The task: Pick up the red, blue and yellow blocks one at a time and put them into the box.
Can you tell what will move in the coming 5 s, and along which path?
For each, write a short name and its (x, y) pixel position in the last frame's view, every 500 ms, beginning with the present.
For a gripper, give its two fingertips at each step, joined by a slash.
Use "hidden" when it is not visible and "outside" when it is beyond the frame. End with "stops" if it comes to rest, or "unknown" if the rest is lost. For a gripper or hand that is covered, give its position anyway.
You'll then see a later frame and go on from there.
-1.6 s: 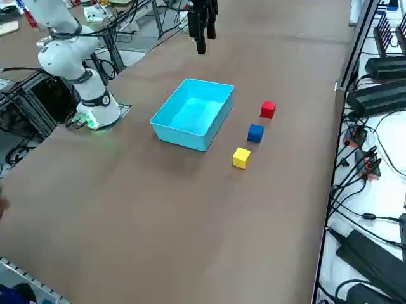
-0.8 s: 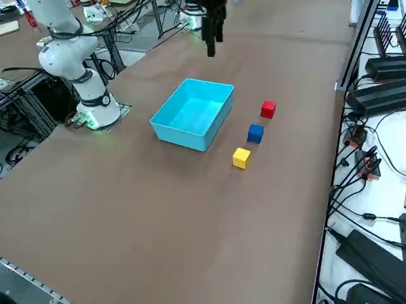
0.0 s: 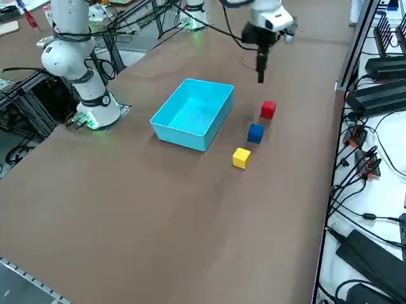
red block: (268, 110) (268, 110) (268, 110) (268, 110) (268, 110) (260, 104) (243, 91) (226, 78) (211, 92) (197, 106) (195, 105)
gripper: (261, 82)/(264, 68) (263, 95)/(265, 81) (265, 106)/(268, 93) (265, 113)/(267, 100) (266, 116)/(268, 103) (267, 117)/(269, 107) (258, 98)/(262, 89) (221, 84)/(228, 76) (197, 93)/(203, 85) (192, 97)/(200, 86) (202, 87)/(210, 76)

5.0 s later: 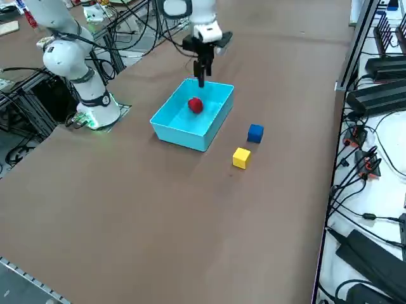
blue block: (256, 133) (256, 133) (256, 133) (256, 133) (256, 133) (256, 133) (256, 129) (256, 124) (243, 117) (216, 110) (190, 102)
gripper: (202, 87)/(210, 76) (234, 105)/(240, 92) (252, 126)/(257, 112) (252, 138)/(256, 124) (252, 138)/(256, 123) (253, 138)/(257, 123) (252, 141)/(257, 127) (256, 138)/(260, 128) (240, 114)/(246, 104) (199, 102)/(206, 93) (185, 105)/(192, 95)

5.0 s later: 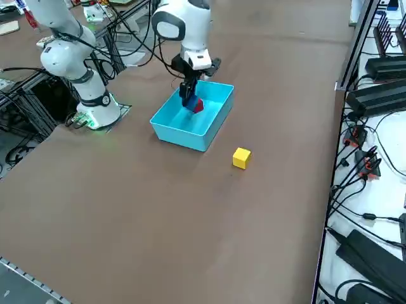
blue block: (190, 102) (189, 107) (187, 112) stops
yellow block: (242, 158) (242, 158) (242, 158) (242, 158) (242, 158) (241, 158) (239, 154) (232, 137) (224, 119) (199, 114) (188, 114)
gripper: (185, 105)/(192, 95) (195, 98)/(204, 86) (214, 115)/(226, 101) (232, 148)/(244, 133) (236, 157)/(246, 141) (237, 163)/(246, 147) (238, 167)/(246, 151) (240, 162)/(247, 150) (221, 126)/(228, 115) (189, 114)/(195, 104) (185, 118)/(193, 105)

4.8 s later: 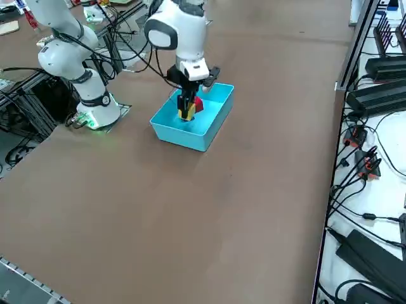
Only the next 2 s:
yellow block: (187, 111) (190, 117) (194, 123) (197, 129) (197, 129)
gripper: (185, 117)/(191, 108) (190, 109)/(199, 95) (193, 60)/(204, 48) (181, 33)/(194, 22) (168, 24)/(181, 12)

